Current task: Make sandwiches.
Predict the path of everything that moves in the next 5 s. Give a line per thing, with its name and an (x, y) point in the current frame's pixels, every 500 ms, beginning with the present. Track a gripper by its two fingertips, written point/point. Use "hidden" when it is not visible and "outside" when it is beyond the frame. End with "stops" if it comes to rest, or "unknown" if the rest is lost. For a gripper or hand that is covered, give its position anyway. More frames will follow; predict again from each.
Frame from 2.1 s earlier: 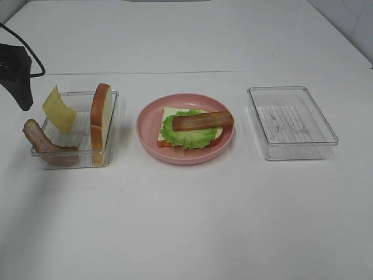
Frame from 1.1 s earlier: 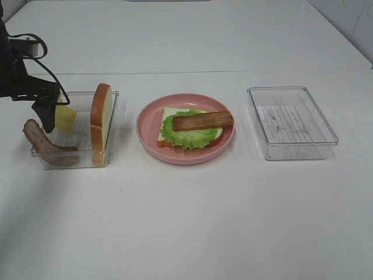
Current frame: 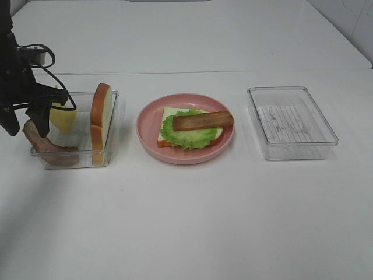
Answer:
bacon strip: (48, 148) (48, 148) (43, 135) (57, 100) (108, 60) (160, 20) (199, 92) (219, 101) (216, 107) (227, 103) (212, 108)
black robot gripper: (13, 135)/(44, 136) (21, 135)/(38, 136) (28, 120)/(32, 120) (27, 99)/(31, 100) outside outside (191, 71)/(196, 72) (209, 82)/(214, 82) (215, 89)/(219, 89) (217, 84)/(221, 85) (194, 91)/(199, 92)

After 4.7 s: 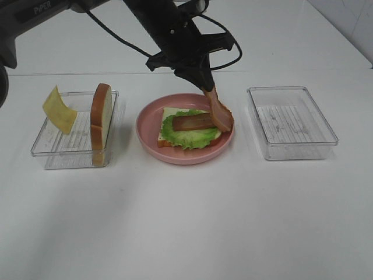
bacon strip: (219, 109) (207, 108) (201, 113) (197, 119) stops
black robot gripper: (206, 90)/(210, 91) (187, 92)/(191, 92) (179, 100)/(183, 101) (166, 106)/(187, 106) (150, 78)/(193, 77) (113, 34)/(166, 35) (67, 37)/(120, 37) (25, 68)/(77, 66) (16, 96)/(65, 95) (27, 105)/(61, 105) (37, 105)/(54, 105)

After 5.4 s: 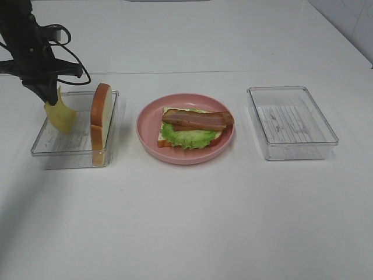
yellow cheese slice: (60, 111) (57, 108) (99, 73) (142, 38) (185, 3) (212, 67) (213, 100) (205, 115) (197, 115) (192, 119) (191, 120)
black robot gripper: (49, 104)/(54, 105) (45, 100)/(50, 101) outside outside outside (203, 59)/(208, 60) (205, 91)/(209, 92) (194, 106)/(198, 107) (182, 107)/(189, 108) (169, 75)/(207, 72) outside

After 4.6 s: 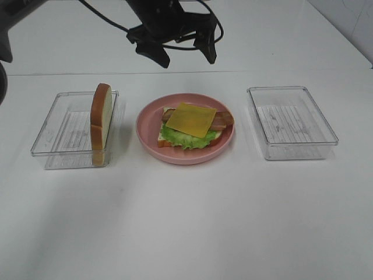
white bread slice: (101, 124) (101, 124) (101, 124) (101, 124) (101, 124) (101, 124) (100, 120) (96, 99) (91, 78) (174, 52) (206, 75)
black robot gripper: (166, 68)/(212, 64) outside outside (51, 75)/(107, 76) (65, 102)/(119, 104) (65, 112)/(116, 115) (61, 110)/(108, 115) (66, 87)/(99, 94) (72, 64)/(90, 72) (150, 48)/(167, 48) (182, 73)/(199, 71)

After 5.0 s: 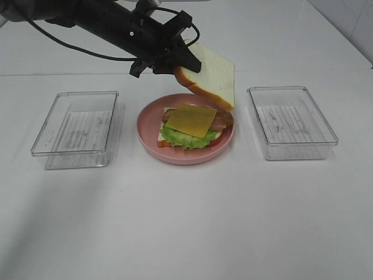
white bread slice: (206, 75) (200, 96) (196, 104) (193, 111) (190, 114) stops
black robot gripper: (182, 73)/(199, 71) (177, 91)/(195, 90) (171, 101)/(193, 96) (165, 112)/(191, 102) (137, 101)/(170, 93) (92, 73)/(136, 71) (31, 37)/(75, 40) (0, 48)/(6, 49) outside outside outside

